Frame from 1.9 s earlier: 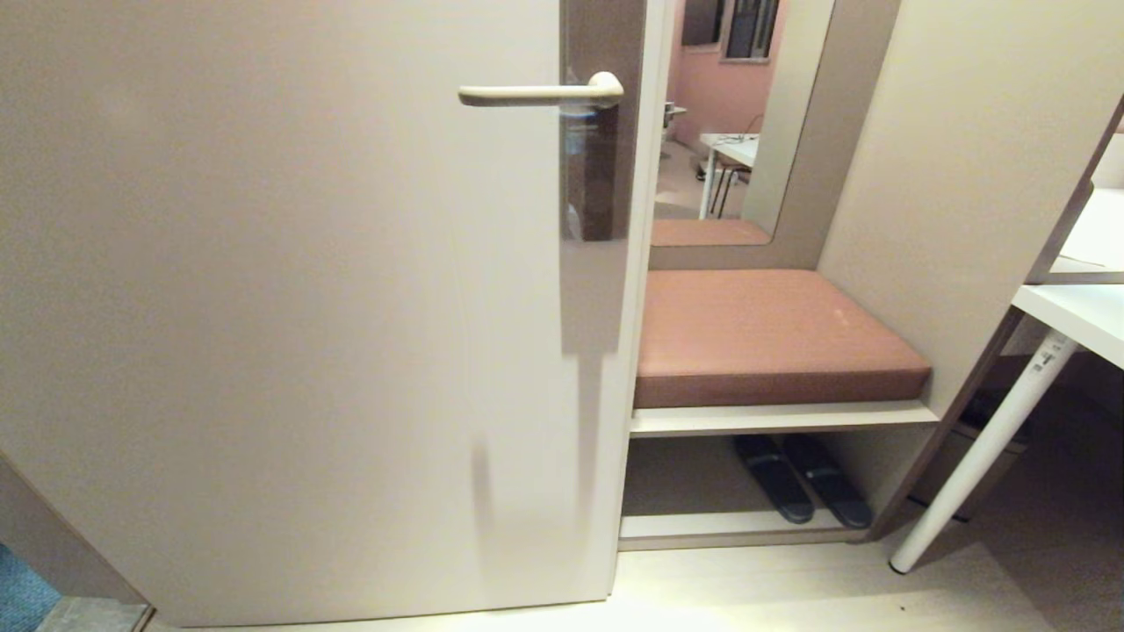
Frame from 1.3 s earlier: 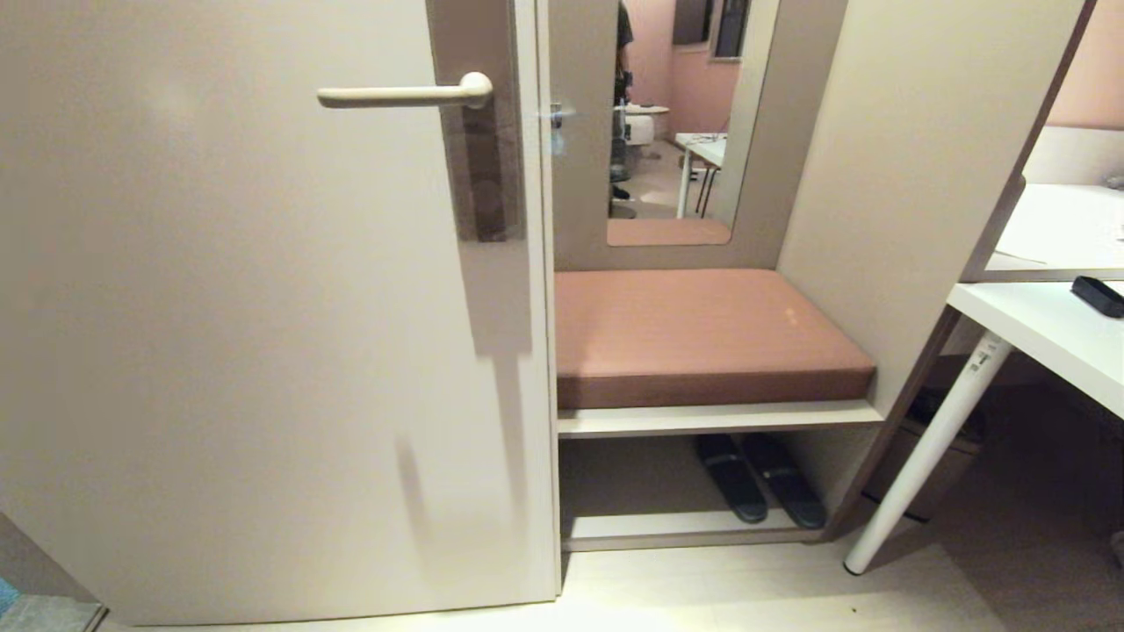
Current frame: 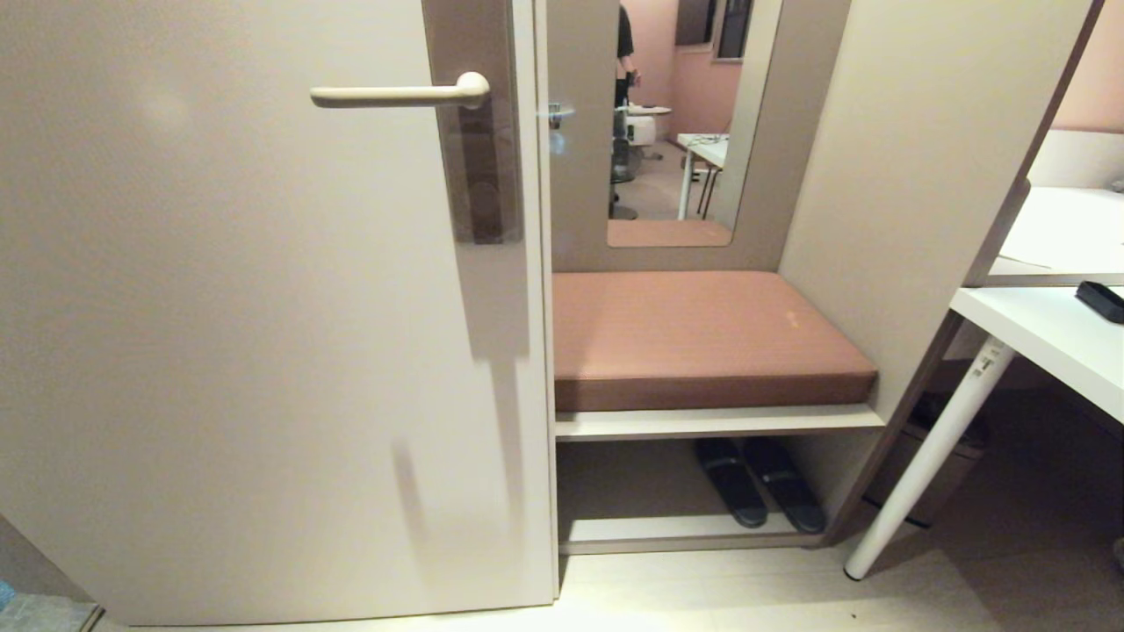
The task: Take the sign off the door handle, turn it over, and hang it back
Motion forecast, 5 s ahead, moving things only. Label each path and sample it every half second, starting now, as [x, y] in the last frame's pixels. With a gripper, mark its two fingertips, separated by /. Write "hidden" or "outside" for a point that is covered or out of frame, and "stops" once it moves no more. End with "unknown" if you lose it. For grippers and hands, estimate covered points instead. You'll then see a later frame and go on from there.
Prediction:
white door hanger sign: hidden hidden hidden hidden hidden hidden hidden [1066, 226] [1010, 207] [910, 181] [822, 178]
robot's right gripper: outside outside outside outside outside outside outside [1047, 338]/[1050, 338] [936, 264]/[937, 264] [839, 254]/[840, 254] [756, 261]/[757, 260]

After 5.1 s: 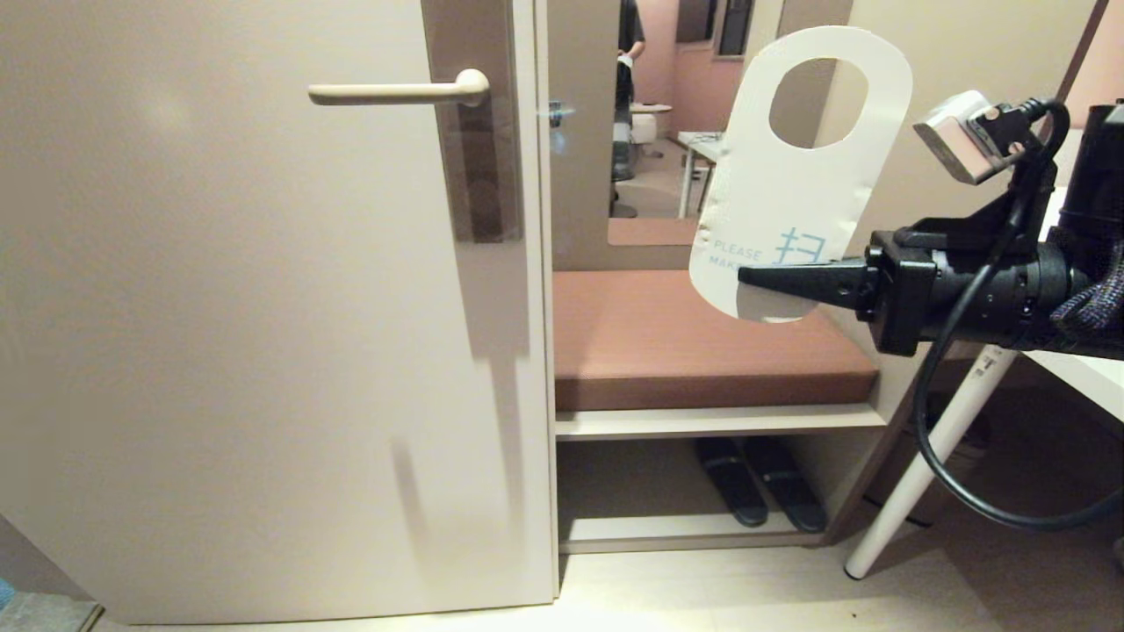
white door hanger sign: [799, 177] [765, 203] [699, 241] [668, 264] [666, 266] [670, 263] [673, 262] [673, 263] [658, 288] [642, 313] [628, 335]
robot's left gripper: outside outside outside outside outside [17, 469]/[20, 470] [196, 344]/[198, 345] [332, 327]/[333, 328] [397, 357]/[397, 358] [427, 342]/[427, 344] [441, 339]/[442, 365]
robot's right gripper: [741, 267]/[741, 266] [714, 293]/[715, 292] [657, 328]/[657, 326] [629, 353]/[629, 351] [628, 356]/[629, 354] [632, 356]/[633, 354] [633, 347]/[634, 346] [631, 359]/[632, 357] [627, 391]/[627, 389] [606, 425]/[606, 423] [599, 439]/[599, 436]

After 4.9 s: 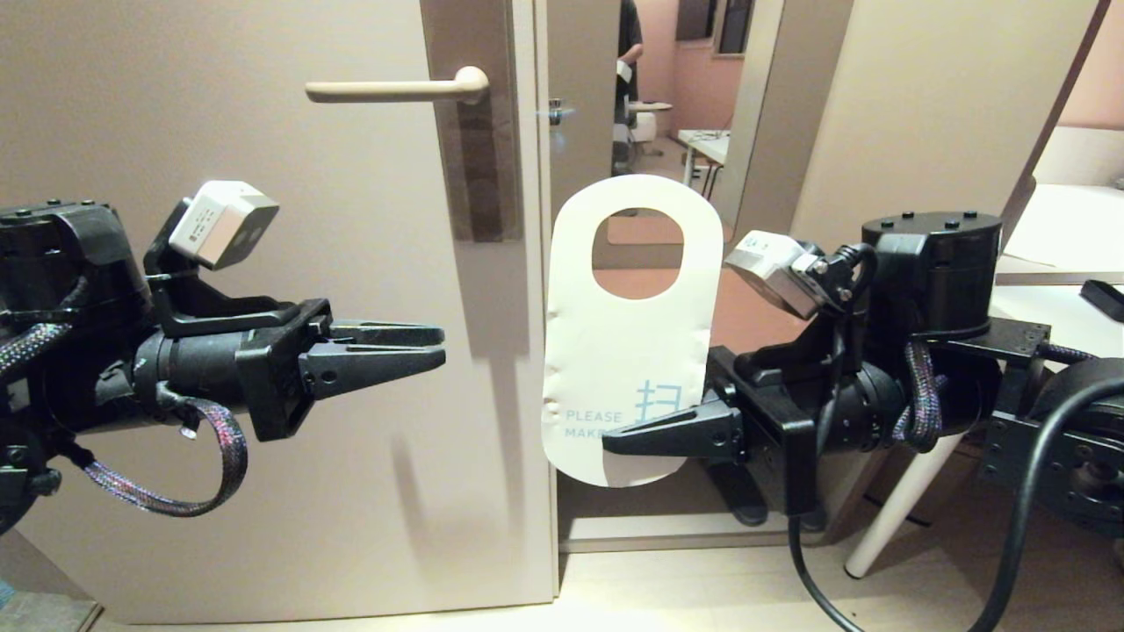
white door hanger sign: [630, 332] [616, 346] [594, 360] [581, 364] [569, 367] [557, 370] stops
robot's left gripper: [438, 340]/[439, 356] [470, 353]/[469, 401] [492, 365]/[490, 432] [508, 377]/[508, 452] [513, 382]/[515, 446] [524, 364]/[533, 429] [527, 368]/[536, 436] [534, 374]/[544, 443] [539, 376]/[547, 432] [551, 406]/[552, 408] [555, 409]/[555, 411]
robot's right gripper: [600, 437]/[600, 435] [588, 448]/[588, 445] [565, 473]/[565, 469] [554, 468]/[554, 465] [537, 464]/[537, 461] [525, 481]/[525, 478] stops

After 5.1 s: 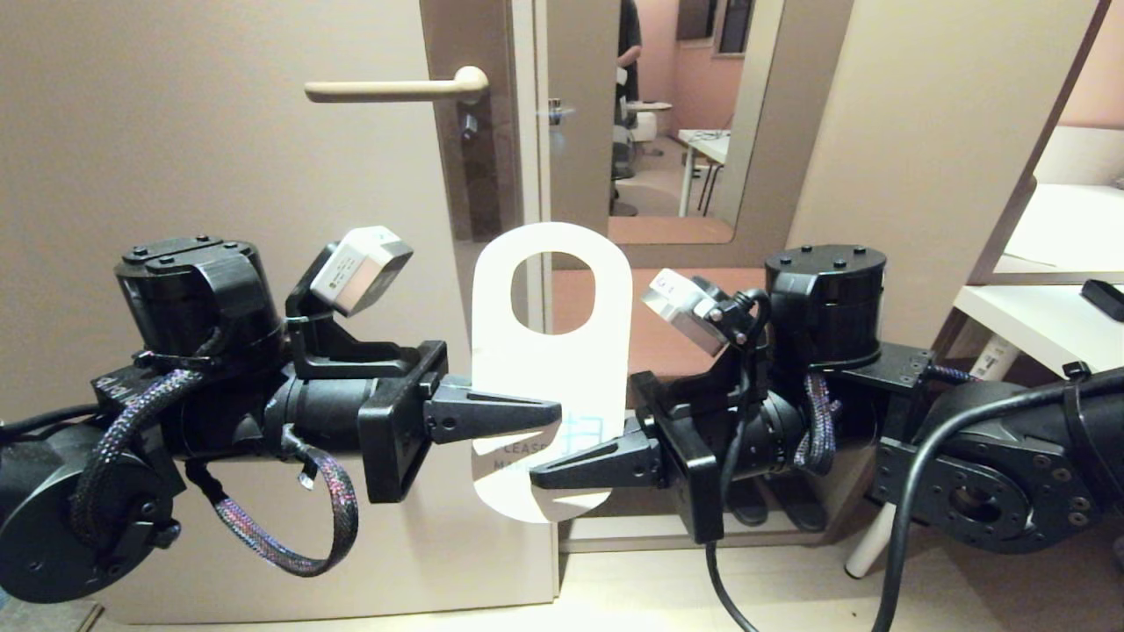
white door hanger sign: [551, 374] [550, 375] [538, 388] [508, 396] [468, 397] [428, 398] [385, 389] [355, 404] [329, 421] [306, 435] [290, 432]
robot's left gripper: [554, 409]/[555, 411] [554, 413]/[554, 415] [543, 431]/[543, 434] [523, 432]/[523, 434] [476, 431]/[476, 434] [444, 439]/[444, 441] [409, 428]/[409, 430] [383, 446]/[382, 448] [361, 477]/[360, 480] [343, 478]/[343, 481] [325, 476]/[324, 479]
robot's right gripper: [520, 481]/[520, 477] [520, 514]/[518, 442] [549, 520]/[544, 423] [608, 494]/[598, 396] [649, 432]/[647, 380] [697, 346]/[698, 345] [816, 340]/[817, 340] [947, 415]/[947, 415] [986, 573]/[987, 571] outside outside

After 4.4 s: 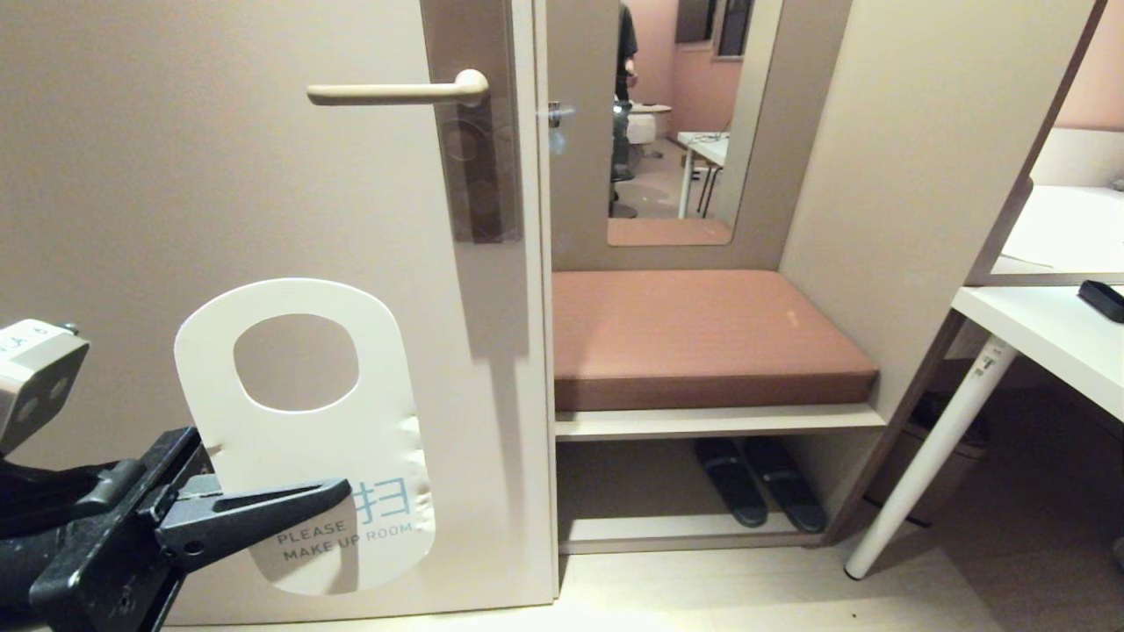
white door hanger sign: [309, 435] [293, 433] [277, 430] [261, 428] [249, 427] [221, 365] [185, 322] [145, 308] [126, 295] [118, 293] [102, 305]
robot's left gripper: [345, 478]/[345, 481] [329, 478]/[328, 481] [314, 474]/[313, 478] [310, 472]/[310, 475] [304, 471]/[303, 474] [281, 400]/[281, 403] [251, 360]/[252, 361] [189, 351]/[191, 352] [168, 329]/[170, 330] [162, 328]/[164, 329] [139, 339]/[142, 339]

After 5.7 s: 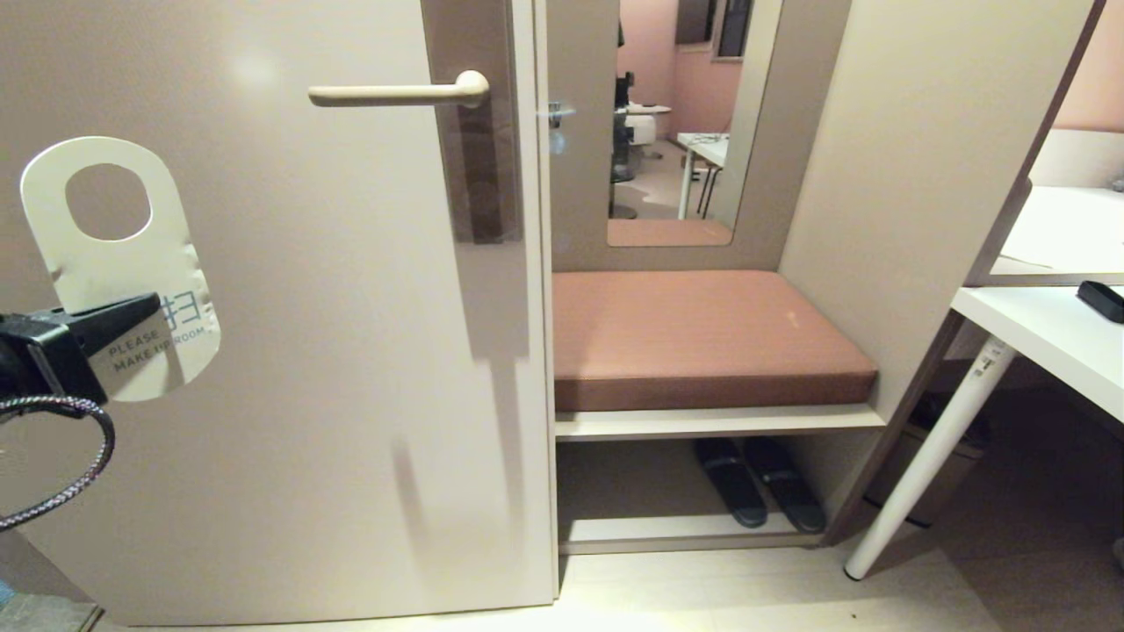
white door hanger sign: [121, 270] [172, 237] [219, 206] [241, 184] [253, 164] [269, 157] [283, 143] [296, 148] [308, 157] [316, 146] [320, 139]
robot's left gripper: [149, 304]/[152, 304] [197, 272]/[200, 272] [235, 239]/[238, 239] [255, 217]/[257, 218] [267, 196]/[270, 196] [279, 191]/[282, 192] [297, 182]/[300, 183] [314, 191]/[317, 192] [318, 189]/[321, 190] [327, 183]/[330, 183] [335, 175]/[338, 175]

